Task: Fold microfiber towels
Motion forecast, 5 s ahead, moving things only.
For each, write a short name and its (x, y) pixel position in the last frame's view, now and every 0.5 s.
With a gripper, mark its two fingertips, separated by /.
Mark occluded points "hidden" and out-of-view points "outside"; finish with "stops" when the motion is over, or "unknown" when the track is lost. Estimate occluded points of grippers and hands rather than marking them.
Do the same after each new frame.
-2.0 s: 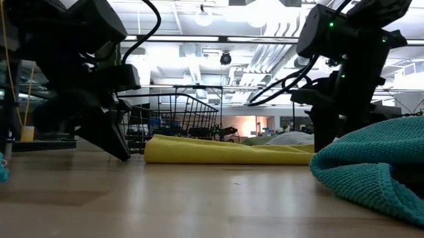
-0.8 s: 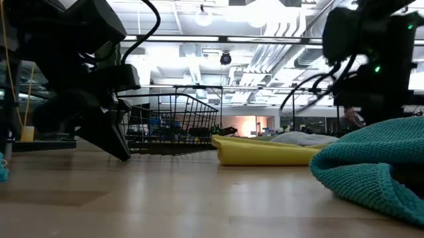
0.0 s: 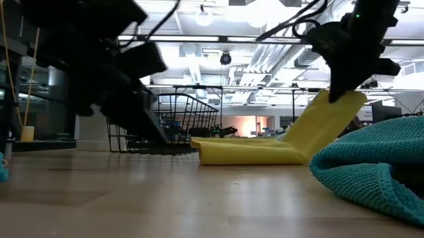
yellow microfiber towel: (288, 136) (272, 136) (248, 132) (242, 137) (236, 141) (231, 145) (231, 145) (232, 149) (223, 148) (214, 147) (212, 147)
robot's left gripper: (168, 130)/(168, 130) (188, 152)/(188, 152) (186, 154)/(186, 154) (186, 154)/(186, 154) (187, 154)/(187, 154) (160, 120)/(160, 120) (200, 82)/(200, 82) (211, 142)/(211, 142) (196, 142)/(196, 142) (205, 108)/(205, 108) (190, 153)/(190, 153)
robot's right gripper: (332, 103)/(332, 103) (305, 102)/(305, 102) (252, 93)/(252, 93) (221, 108)/(222, 109) (195, 95)/(206, 111) (219, 80)/(231, 92) (236, 126)/(246, 126) (242, 156)/(251, 151) (245, 117)/(251, 113) (231, 126)/(240, 122) (237, 144)/(246, 138)

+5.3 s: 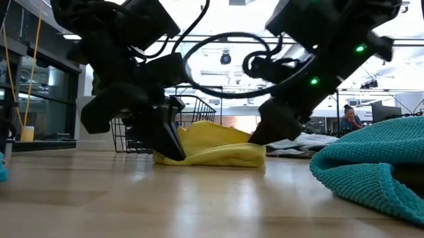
yellow microfiber towel: (210, 146) (206, 147) (205, 148) (203, 149) (203, 149) (203, 150) (208, 149) (201, 150) (201, 150) (187, 150) (184, 150)
robot's left gripper: (178, 152)/(178, 152) (192, 125)/(192, 125) (206, 117)/(206, 117) (200, 142)/(200, 142) (201, 141)/(201, 141) (200, 141)/(200, 141) (198, 141)/(198, 141) (194, 123)/(194, 123) (163, 19)/(163, 19) outside outside
robot's right gripper: (249, 144)/(257, 135) (251, 132)/(256, 125) (235, 133)/(240, 128) (241, 136)/(247, 131) (241, 133)/(248, 128) (239, 157)/(244, 150) (252, 160)/(254, 151) (246, 106)/(256, 113) (250, 136)/(268, 146) (223, 148)/(242, 162) (215, 152)/(234, 166)

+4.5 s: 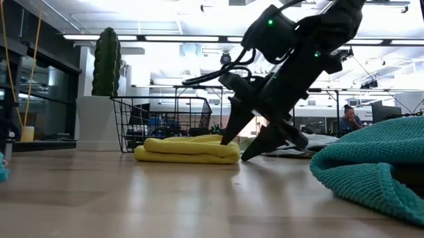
yellow microfiber towel: (187, 150) (184, 150) (190, 147) (188, 93) (176, 50) (180, 102) (195, 125) (224, 128) (192, 119) (192, 120) (207, 124)
black wire basket: (162, 124) (162, 124) (162, 124) (162, 124) (162, 124) (162, 124) (169, 124) (201, 124) (202, 123) (188, 122) (184, 121)
robot's right gripper: (223, 148)/(242, 162) (215, 152)/(234, 166) (225, 155)/(227, 156) (204, 47)/(204, 47) (187, 32)/(187, 32) (188, 83)/(188, 83) (203, 108)/(203, 108) (225, 110)/(225, 110) (199, 98)/(199, 98) (157, 76)/(157, 76) (211, 100)/(211, 100)

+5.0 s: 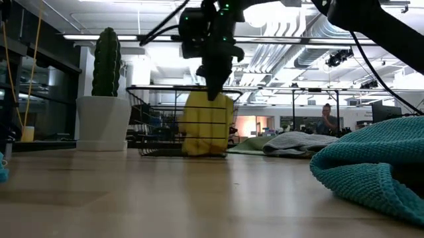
yellow microfiber towel: (207, 124) (203, 119) (207, 120) (202, 132) (201, 139) stops
robot's left gripper: outside outside outside outside outside outside outside outside outside (159, 36)/(159, 36) (162, 81)/(162, 81)
robot's right gripper: (211, 100)/(211, 100) (208, 95)/(208, 95) (213, 96)/(213, 96) (205, 124)/(205, 124) (206, 132)/(206, 132) (209, 125)/(208, 120) (199, 83)/(200, 84) (219, 43)/(222, 45) (232, 27)/(235, 33) (232, 29)/(236, 35) (232, 30)/(236, 37)

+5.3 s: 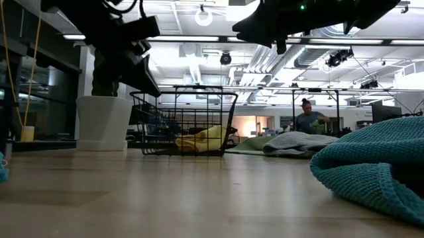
robot's left gripper: (160, 85)/(160, 85) (162, 55)/(162, 55) outside stops
robot's right gripper: (232, 30)/(236, 37) (232, 32)/(236, 38) (276, 86)/(279, 89) (333, 137)/(343, 137) (338, 147)/(350, 148) (317, 137)/(327, 140) (311, 121)/(320, 126) (314, 121)/(323, 128) (319, 129)/(328, 134) (308, 125)/(317, 131) (308, 118)/(308, 118)

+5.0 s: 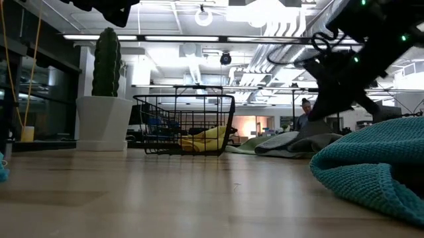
gray microfiber towel: (303, 141) (300, 101) (245, 125) (232, 134) (232, 134) (233, 132) (219, 134) (209, 136) (203, 128) (200, 113) (197, 99)
robot's left gripper: outside outside outside (175, 25)/(171, 23) (185, 20)/(184, 18) (181, 19)/(181, 19) (168, 24)/(168, 23) (149, 42)/(149, 42) (149, 43)/(149, 43) (148, 44)/(148, 44) (134, 3)/(134, 3)
robot's right gripper: (308, 118)/(308, 118) outside (197, 23)/(197, 23) (183, 25)/(183, 25) (177, 20)/(177, 20) (178, 21)/(178, 21) (208, 43)/(213, 48) (237, 105)/(234, 117) (249, 178)/(234, 172) (262, 186)/(254, 178) (261, 88)/(261, 88)

